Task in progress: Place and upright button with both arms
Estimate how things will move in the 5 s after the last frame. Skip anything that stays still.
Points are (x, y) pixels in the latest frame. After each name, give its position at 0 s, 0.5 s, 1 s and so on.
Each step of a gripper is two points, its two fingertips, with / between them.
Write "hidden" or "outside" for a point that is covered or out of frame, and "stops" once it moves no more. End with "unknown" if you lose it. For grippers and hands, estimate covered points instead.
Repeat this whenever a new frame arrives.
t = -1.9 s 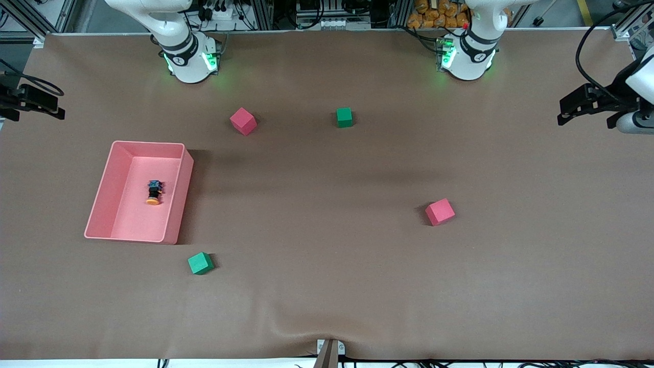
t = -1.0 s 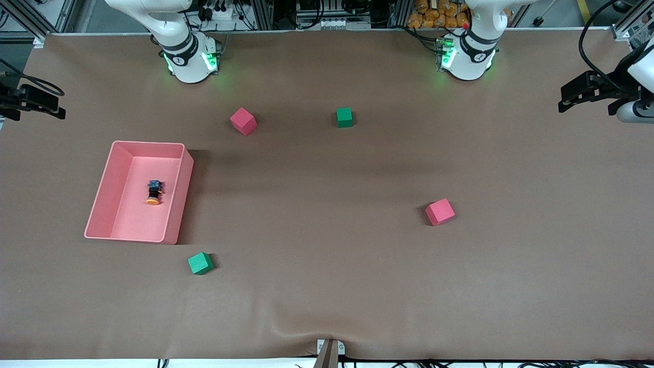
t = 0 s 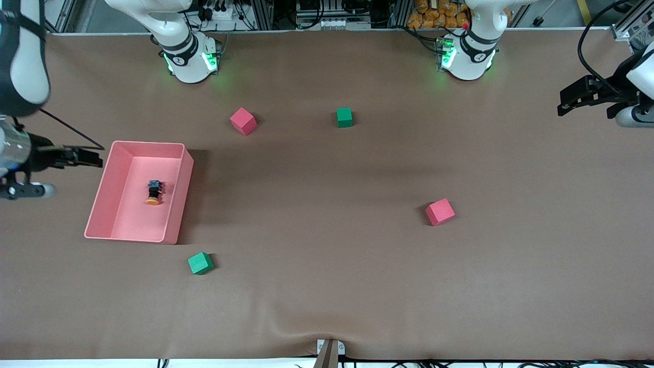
robot's right gripper: (64, 164)/(99, 162) (96, 184)/(127, 183) (114, 189)/(142, 189) (126, 188)/(152, 188) (131, 191)/(157, 191) (139, 189)/(163, 189) (141, 189)/(165, 189) (140, 186)/(164, 187) (145, 187)/(163, 186) stops

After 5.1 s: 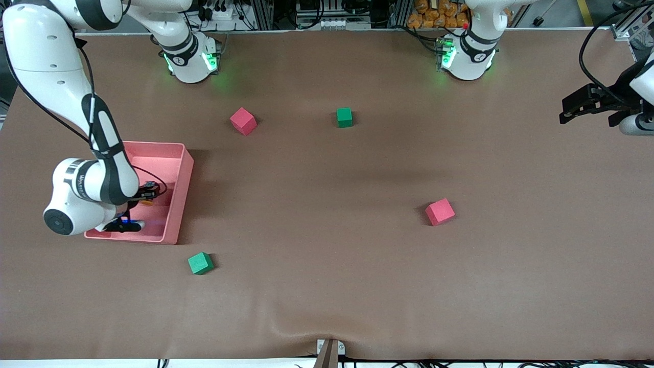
black push button with orange cap: (148, 193) (129, 195) (127, 193) (197, 185) (250, 182) (285, 180) (302, 179) (314, 180) stops
robot's right gripper: (147, 187)/(157, 186) (126, 188)/(138, 188) (126, 187)/(139, 185) (199, 176)/(212, 174) (248, 172)/(261, 169) (279, 172)/(291, 169) (295, 169)/(306, 166) (309, 174)/(321, 172) (304, 181)/(329, 177) (301, 177)/(331, 168) (234, 181)/(268, 171)

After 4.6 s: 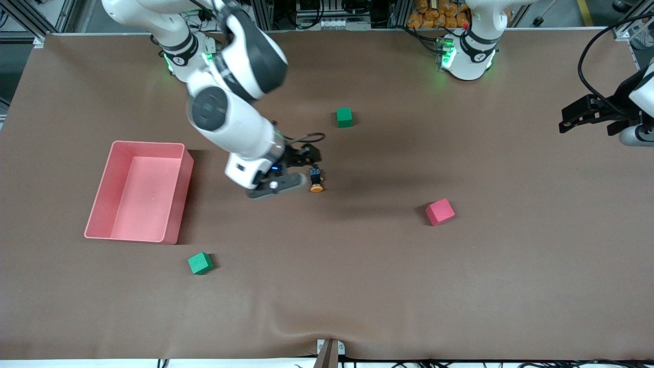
robot's right gripper: (285, 175)/(316, 165) (205, 186)/(240, 176) (117, 197)/(150, 188) (71, 198)/(108, 190) (43, 192)/(82, 185) (34, 186)/(73, 180) (37, 183)/(76, 177) (39, 164)/(78, 160) (42, 156)/(80, 153) (48, 157)/(86, 153) (58, 170)/(97, 165)

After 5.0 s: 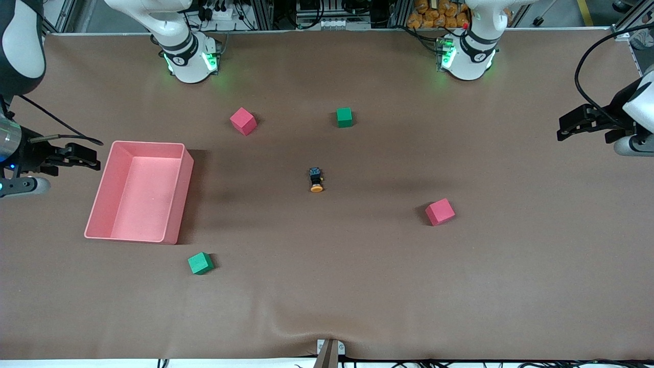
robot's left gripper: (561, 137)/(605, 139) (554, 138)/(598, 140) (459, 177)/(496, 178) (357, 189)/(388, 185) (314, 183)/(341, 180) (309, 184)/(327, 181) (305, 182)/(323, 179) (309, 181)/(321, 179) (309, 180)/(319, 178) (308, 179)/(318, 176) (309, 187)/(320, 184)
robot's right gripper: (59, 171)/(97, 166) (53, 173)/(93, 168) (29, 167)/(71, 162) (25, 166)/(67, 162) (14, 153)/(58, 149) (21, 154)/(64, 150) (23, 155)/(66, 150) stops

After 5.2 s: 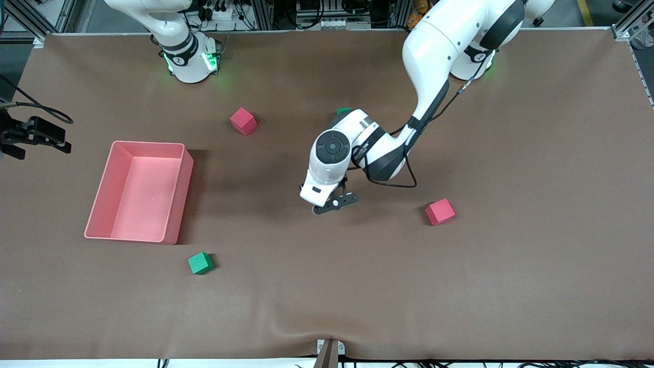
black push button with orange cap: hidden (335, 207) (324, 199) (322, 199) (321, 199) stops
robot's left gripper: (317, 194)/(327, 190) (327, 206)/(337, 201) (317, 198)/(326, 192) (316, 200)/(326, 195) (318, 202)/(327, 197) (314, 199)/(327, 193) (304, 189)/(328, 177) (299, 172)/(322, 159) (304, 176)/(325, 157) (367, 191)/(388, 163) (433, 169)/(468, 148)

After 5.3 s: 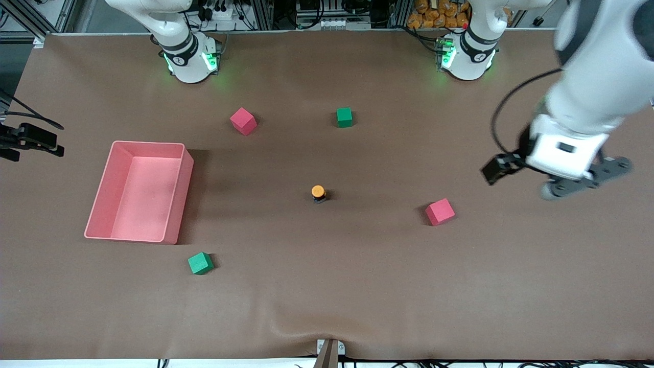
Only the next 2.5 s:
robot's left gripper: (492, 181)/(532, 167) (541, 154)/(588, 149) (573, 145)/(622, 144) (559, 122)/(607, 122) (559, 105)/(606, 104) (554, 104)/(601, 104)
robot's right gripper: (21, 157)/(62, 153) (9, 156)/(52, 151) (7, 154)/(50, 149) (12, 152)/(56, 146) stops

